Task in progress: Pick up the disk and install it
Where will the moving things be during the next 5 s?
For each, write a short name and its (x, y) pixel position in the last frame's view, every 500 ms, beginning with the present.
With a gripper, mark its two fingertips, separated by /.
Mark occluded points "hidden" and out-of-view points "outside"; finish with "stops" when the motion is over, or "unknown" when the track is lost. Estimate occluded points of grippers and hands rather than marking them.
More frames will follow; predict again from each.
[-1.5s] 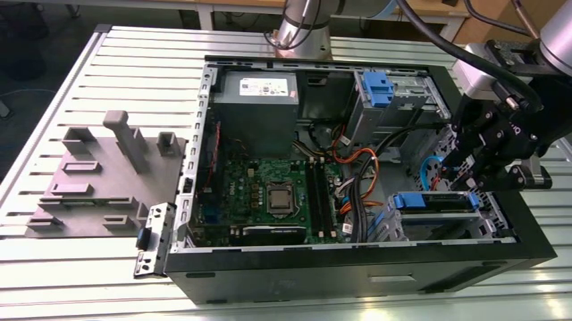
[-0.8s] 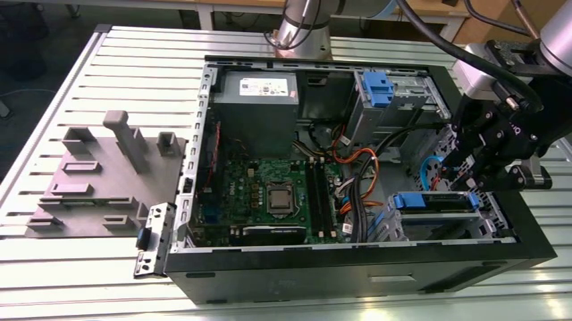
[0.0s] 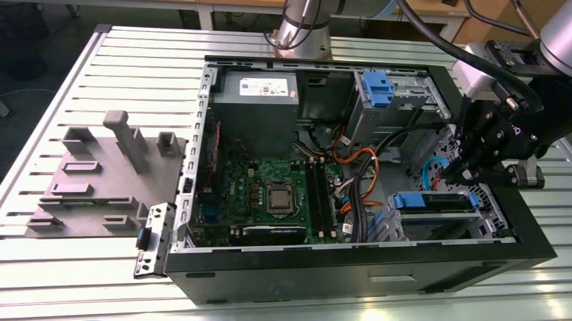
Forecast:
gripper: (459, 172)/(463, 181) (460, 174)/(462, 178) (460, 174)/(462, 178) (460, 175)/(461, 179) (459, 177)/(461, 181) (458, 182)/(460, 187) (456, 185)/(458, 189) (454, 186)/(456, 190) stops

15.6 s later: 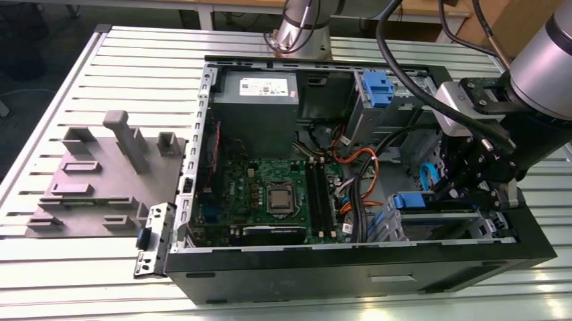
gripper: (449, 193)/(451, 197) (449, 193)/(451, 197) (448, 190)/(453, 199) (450, 188)/(455, 197) (455, 182)/(460, 191) (457, 180)/(462, 189) (455, 180)/(460, 189) (455, 180)/(459, 189) (459, 180)/(464, 189) (466, 179)/(471, 189) (467, 177)/(472, 187)

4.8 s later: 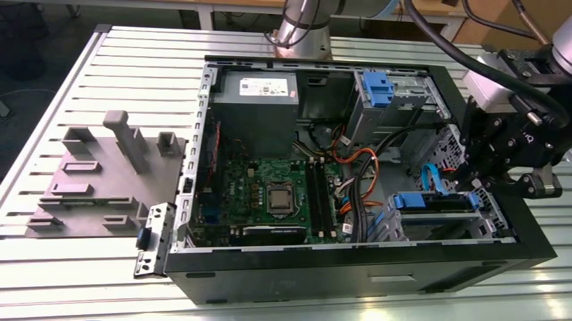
gripper: (466, 178)/(471, 188) (467, 177)/(472, 187) (467, 177)/(472, 187) (467, 177)/(472, 186) (471, 177)/(476, 186) (474, 177)/(479, 186) (473, 177)/(479, 187) (471, 173)/(482, 191) stops

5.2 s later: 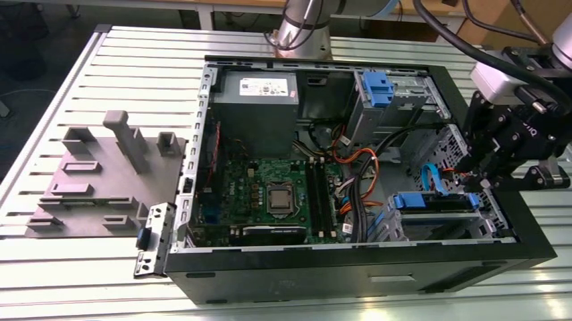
gripper: (470, 171)/(480, 188) (470, 173)/(481, 190) (473, 175)/(485, 192) (475, 175)/(486, 191) (474, 172)/(485, 188) (473, 170)/(484, 186) (473, 170)/(484, 186) (475, 172)/(483, 183) (477, 176)/(480, 180) stops

